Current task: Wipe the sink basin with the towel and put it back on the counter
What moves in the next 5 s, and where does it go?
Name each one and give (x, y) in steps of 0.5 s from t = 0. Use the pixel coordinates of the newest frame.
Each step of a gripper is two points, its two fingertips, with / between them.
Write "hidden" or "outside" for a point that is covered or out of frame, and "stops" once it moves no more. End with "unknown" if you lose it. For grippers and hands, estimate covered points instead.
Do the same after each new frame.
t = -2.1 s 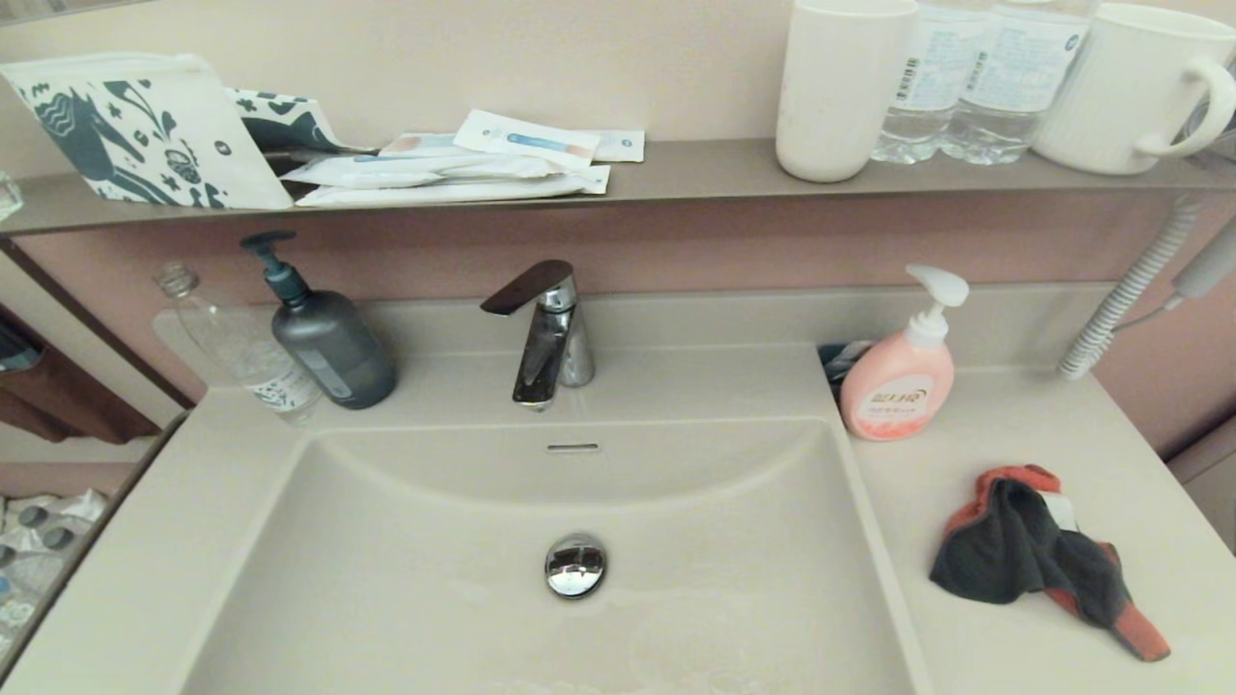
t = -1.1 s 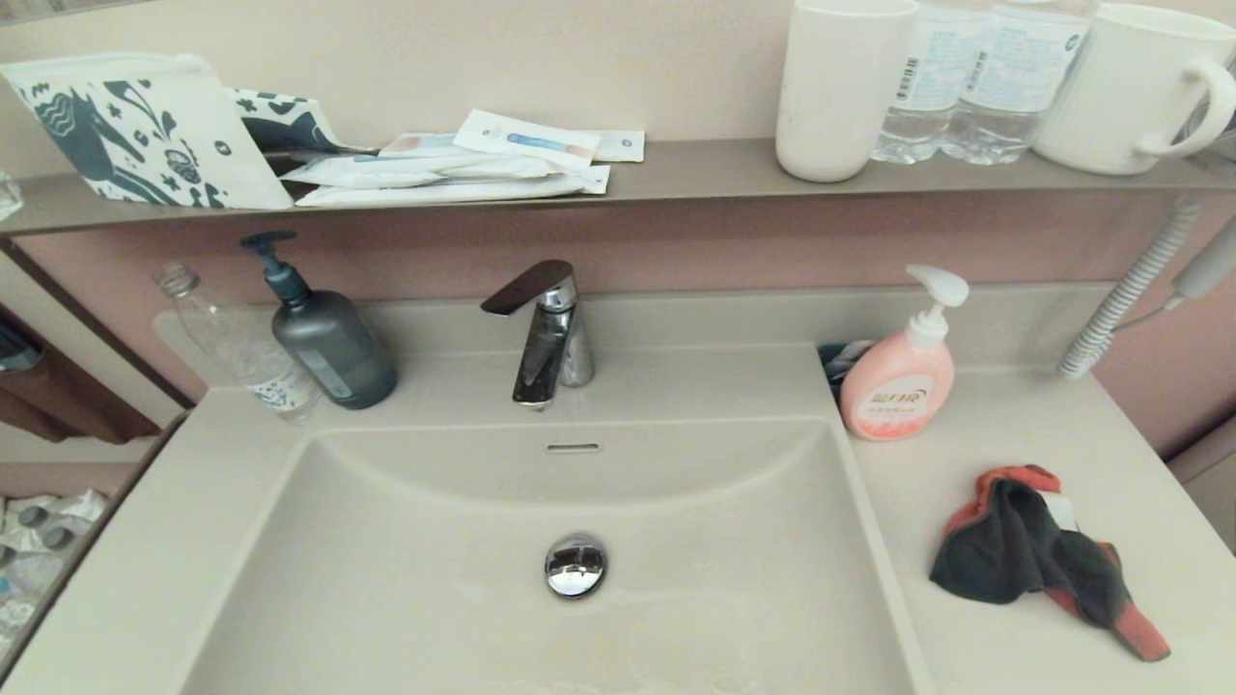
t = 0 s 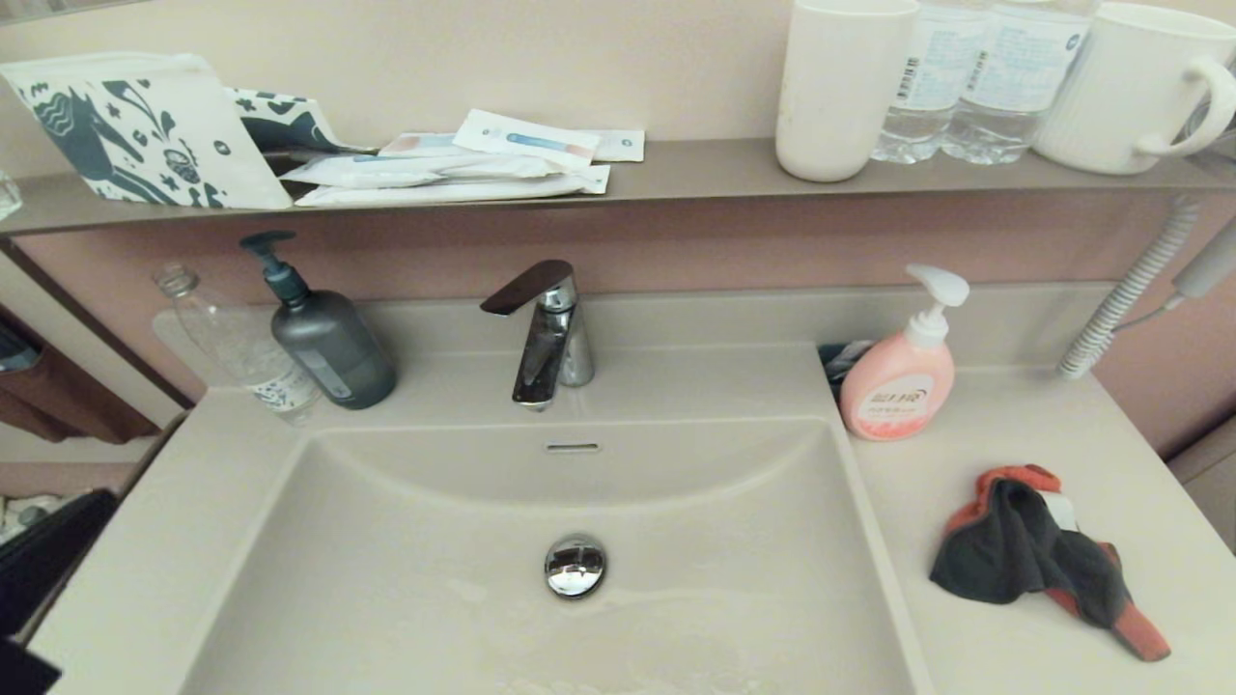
robot's left gripper: (114, 500)/(116, 500) (347, 418)/(349, 418) (473, 374)/(475, 374) (512, 347)/(513, 347) (493, 319)/(495, 319) (489, 304)/(490, 304) (499, 290)/(501, 290) (499, 289)/(501, 289) (476, 290)/(478, 290) (479, 252)/(481, 252) (500, 260)/(502, 260)

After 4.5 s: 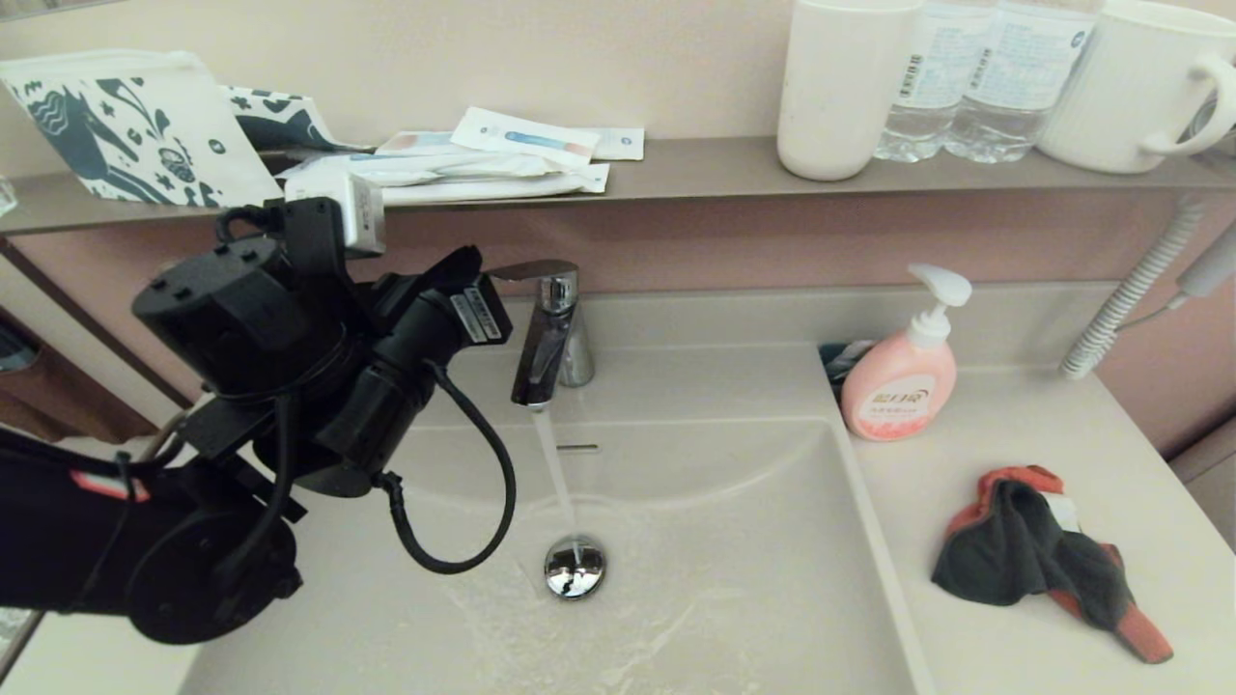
robot's left gripper: (478, 255)/(479, 255) (499, 256)/(501, 256) (514, 308)/(516, 308) (467, 326)/(469, 326) (255, 387)/(258, 387) outside outside outside outside outside outside

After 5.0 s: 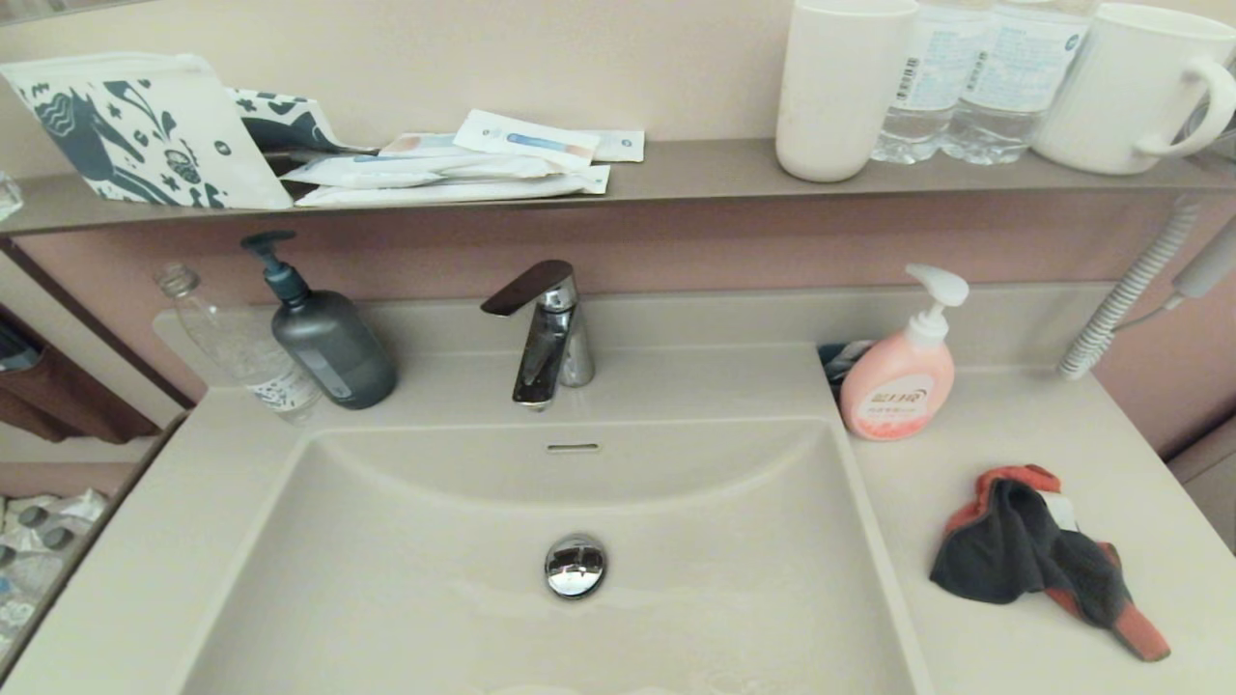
dark gray and orange towel: (1041, 554) (1041, 554) (1041, 554) (1041, 554) (1041, 554) (1041, 554) (1041, 554) (1041, 554) (1039, 553) (1026, 515) (955, 476)
robot's right gripper: outside outside outside (1233, 499)/(1234, 499) (1078, 531)/(1134, 529) (1015, 528)/(1101, 518) (982, 526)/(1073, 509) (981, 521)/(1041, 510) (1018, 518)/(1021, 517) (1063, 486)/(1065, 486) (1007, 408)/(1010, 408)

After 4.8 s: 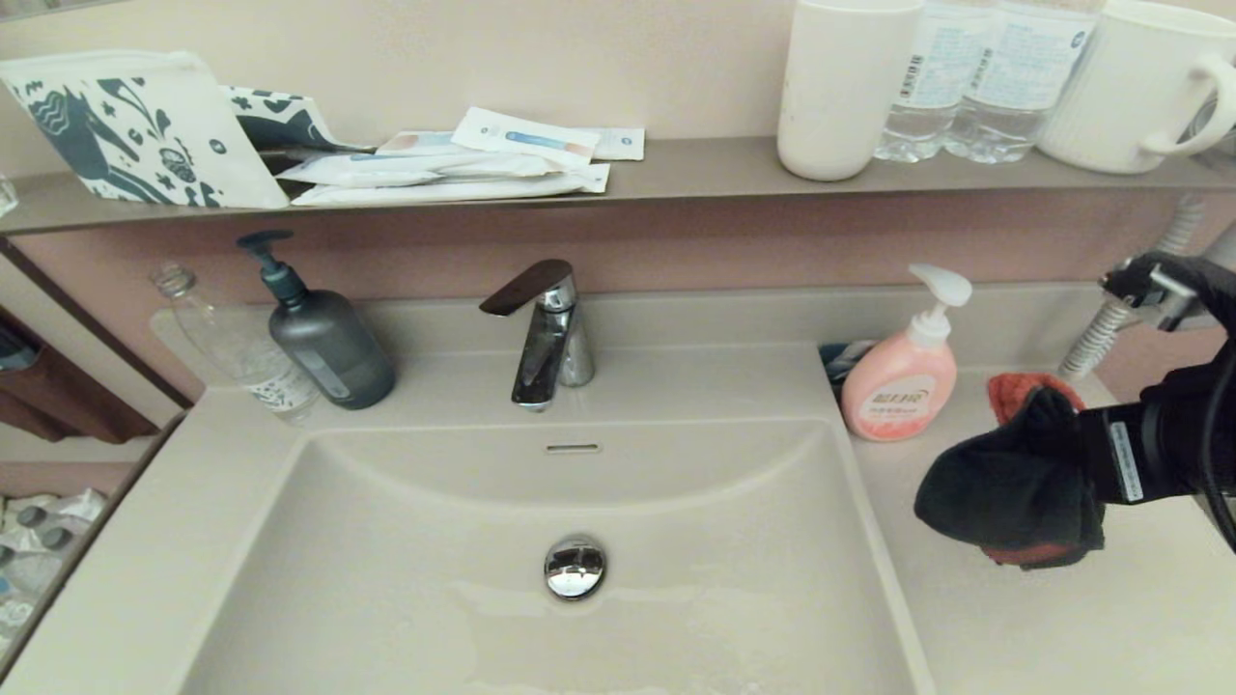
dark gray and orange towel: (1014, 479) (867, 471) (755, 504) (737, 557) (760, 601) (784, 646) (795, 607) (799, 528) (811, 582) (821, 641) hidden
robot's right gripper: (1041, 436)/(1044, 435) (896, 386)/(899, 386) (747, 450)/(750, 450) (729, 553)/(732, 552) (740, 609)/(742, 608) (776, 624)/(778, 623) (832, 572)/(834, 571) (810, 489)/(813, 489) (810, 520)/(812, 520) (831, 625)/(834, 624) (828, 639)/(830, 638)

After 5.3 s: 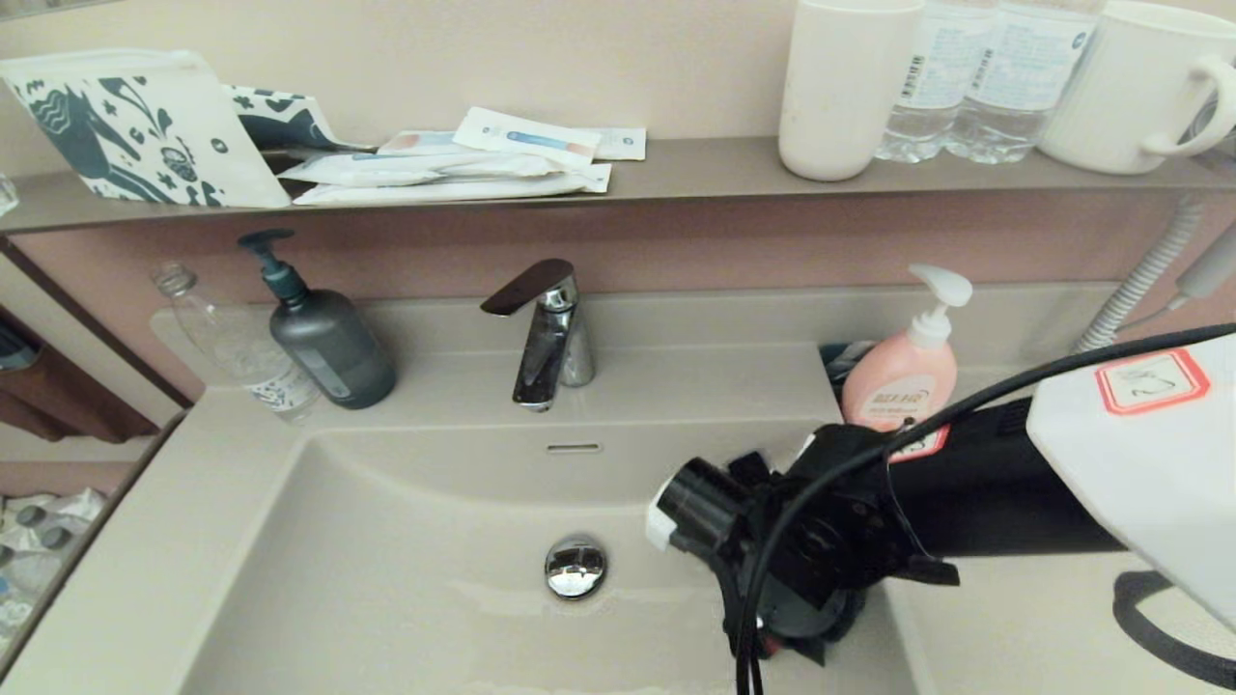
dark gray and orange towel: (798, 595) (768, 525) (784, 585) hidden (788, 596) (764, 546) (741, 613) (697, 641) (662, 647) hidden hidden
robot's right gripper: (803, 559)/(805, 558) (777, 496)/(779, 496) (798, 561)/(800, 560) (804, 645)/(807, 644) (794, 542)/(796, 541) (779, 519)/(781, 519) (769, 594)/(771, 594) (732, 620)/(734, 620) (674, 623)/(676, 623) (633, 629)/(635, 629) (585, 628)/(587, 628)

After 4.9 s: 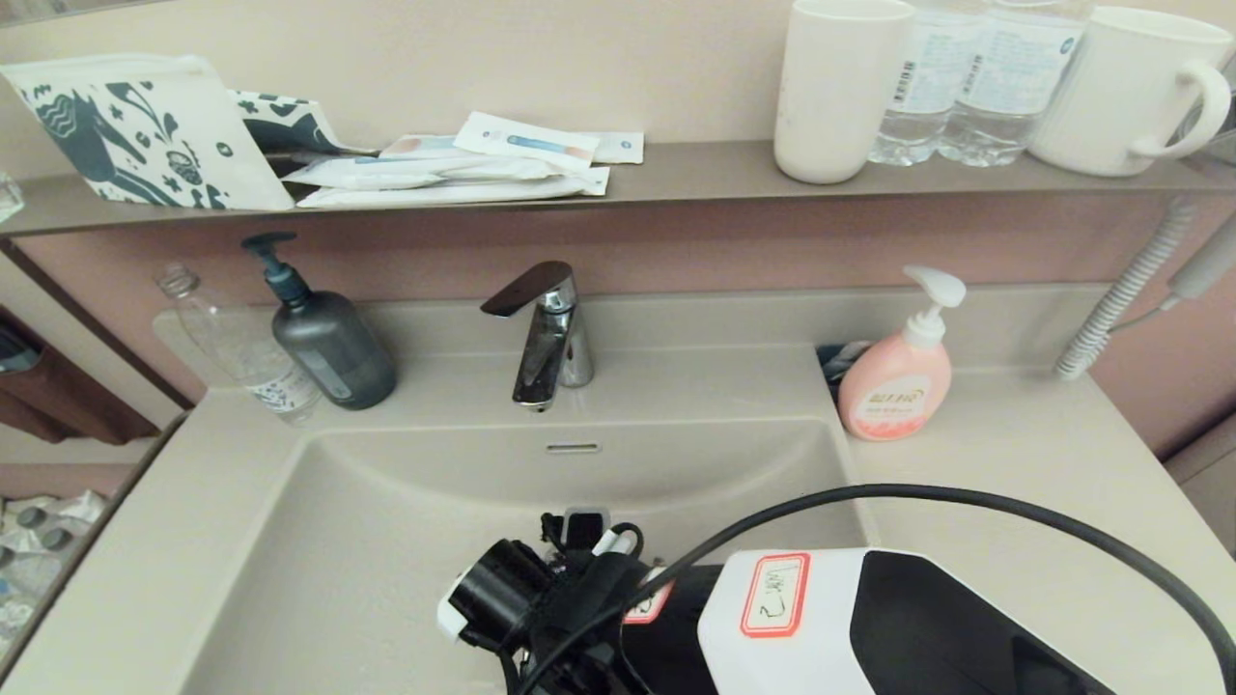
dark gray and orange towel: hidden (556, 647) (587, 643) (656, 613) (683, 614) (684, 635) (685, 656) (643, 650) (593, 640) (544, 630) (529, 598)
robot's right gripper: (594, 628)/(596, 628) (533, 619)/(535, 618) (572, 618)/(574, 617) (675, 583)/(677, 583) (736, 554)/(738, 554) (751, 580)/(753, 579) (709, 670)/(712, 670) (643, 670)/(645, 670) (563, 630)/(565, 630) (492, 562)/(494, 561) (495, 528)/(497, 527)

